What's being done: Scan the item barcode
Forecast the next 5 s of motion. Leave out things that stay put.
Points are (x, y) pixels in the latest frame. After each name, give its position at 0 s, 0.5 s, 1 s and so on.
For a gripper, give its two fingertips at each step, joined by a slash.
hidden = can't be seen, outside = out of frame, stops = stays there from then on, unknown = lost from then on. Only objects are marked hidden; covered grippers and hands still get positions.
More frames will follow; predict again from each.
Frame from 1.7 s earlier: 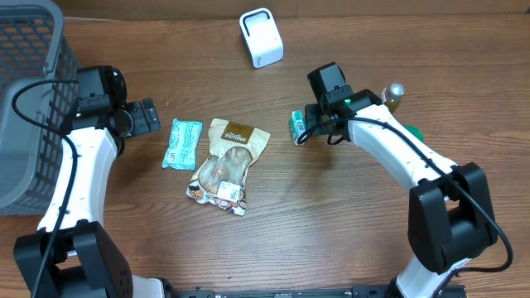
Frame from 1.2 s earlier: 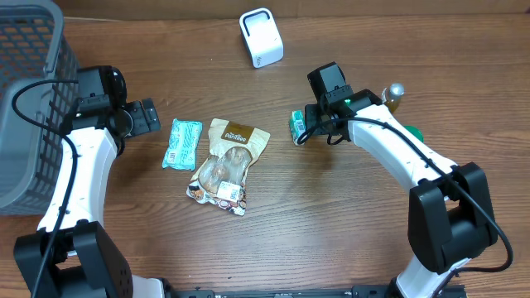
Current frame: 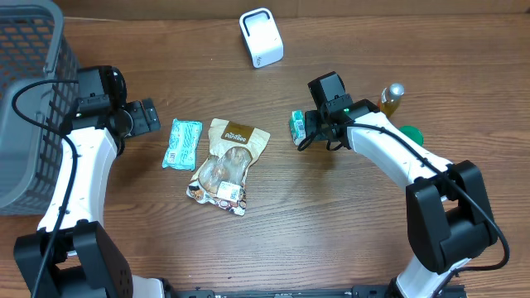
small teal tissue pack: (298, 127) (298, 127) (298, 127) (298, 127) (296, 127) (290, 129) (284, 132) stops
robot's right gripper: (314, 127)/(326, 127) (314, 127)/(325, 126) (313, 126)/(325, 125) (313, 123)/(323, 122) (315, 127)/(320, 126) (297, 133)/(303, 133) (290, 130)/(307, 129) (288, 128)/(304, 124) (284, 131)/(299, 127) (291, 130)/(304, 127) (289, 133)/(300, 130)

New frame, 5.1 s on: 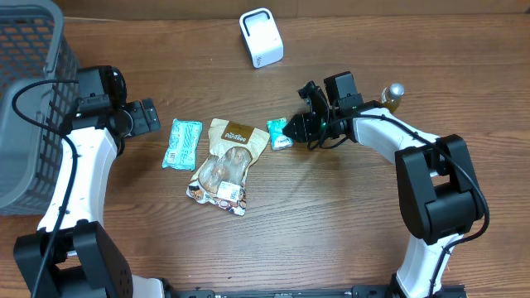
small teal tissue pack: (280, 134) (280, 134) (280, 134) (287, 133) (294, 124) (301, 115) (301, 115) (298, 107) (284, 70) (271, 32) (260, 3)
robot's right gripper: (287, 132)/(298, 129) (286, 129)/(295, 128) (285, 134)/(291, 134) (294, 131)/(294, 131) (307, 115)/(307, 115) (308, 115)/(308, 115) (308, 115)/(308, 115) (308, 114)/(308, 114) (320, 18)/(320, 18) outside (272, 9)/(272, 9)

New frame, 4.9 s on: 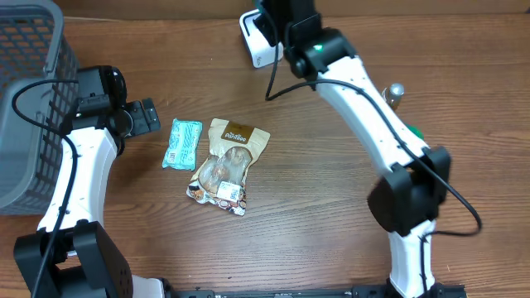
small teal tissue pack: (260, 2) (259, 7) (258, 11) (258, 11) (280, 45) (320, 124) (327, 148) (328, 149) (336, 148) (348, 147) (364, 145)
robot's right gripper: (273, 6)/(273, 6) (268, 16)/(268, 16) (268, 28)/(268, 28) (274, 27)/(274, 27) (299, 44)/(299, 44) (327, 119)/(327, 119) (324, 145)/(336, 142) (307, 140)/(320, 138) (299, 140)/(299, 140) (320, 152)/(320, 152) (355, 146)/(357, 146)

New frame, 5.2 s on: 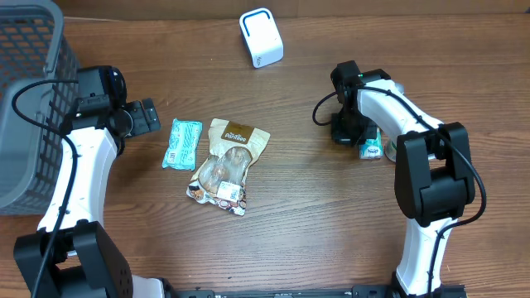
beige and brown snack pouch: (229, 166) (229, 166) (229, 166) (229, 166) (229, 166) (236, 162) (249, 156) (263, 150) (276, 145) (287, 141) (287, 141)
robot's right gripper: (345, 144)/(349, 144) (273, 147)/(299, 144) (242, 122)/(275, 117) (201, 168)/(229, 149) (198, 174)/(225, 153) (207, 176)/(235, 156) (223, 164)/(252, 148) (248, 150)/(279, 140) (255, 145)/(287, 138) (291, 142)/(309, 139) (307, 177)/(307, 177)

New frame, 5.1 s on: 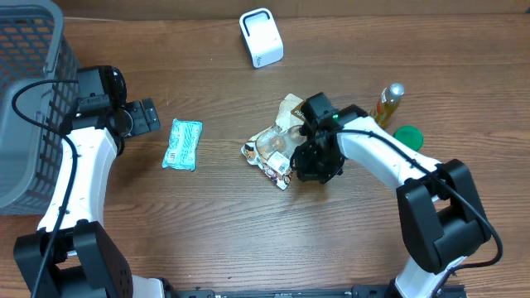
robot's right gripper: (302, 178)/(302, 178) (257, 184)/(258, 184) (252, 179)/(258, 178) (272, 159)/(283, 158) (272, 151)/(286, 148) (262, 137)/(281, 133) (259, 129)/(281, 124) (262, 128)/(296, 121) stops

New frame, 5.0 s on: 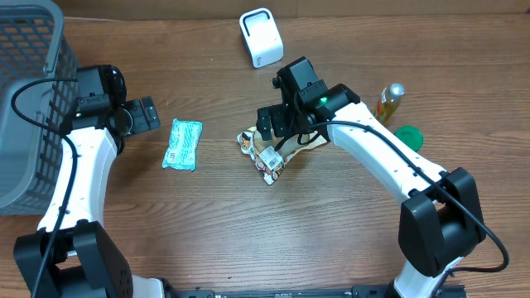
beige and brown snack pouch: (284, 141) (284, 141) (284, 141) (284, 141) (284, 141) (284, 141) (283, 140) (280, 139) (278, 139) (274, 137) (271, 135)
robot's left gripper: (110, 126)/(150, 114) (110, 126)/(150, 114) (110, 126)/(150, 114) (110, 126)/(150, 114) (163, 122)/(179, 114) (241, 145)/(241, 145) (256, 157)/(256, 157) (254, 157)/(254, 157) stops
robot's right gripper: (262, 128)/(297, 120) (263, 129)/(298, 122) (266, 124)/(302, 116) (273, 116)/(310, 108) (293, 111)/(330, 107) (301, 116)/(338, 113) (301, 116)/(338, 113) (294, 122)/(329, 120) (279, 138)/(303, 138) (272, 139)/(292, 139) (271, 136)/(287, 136)

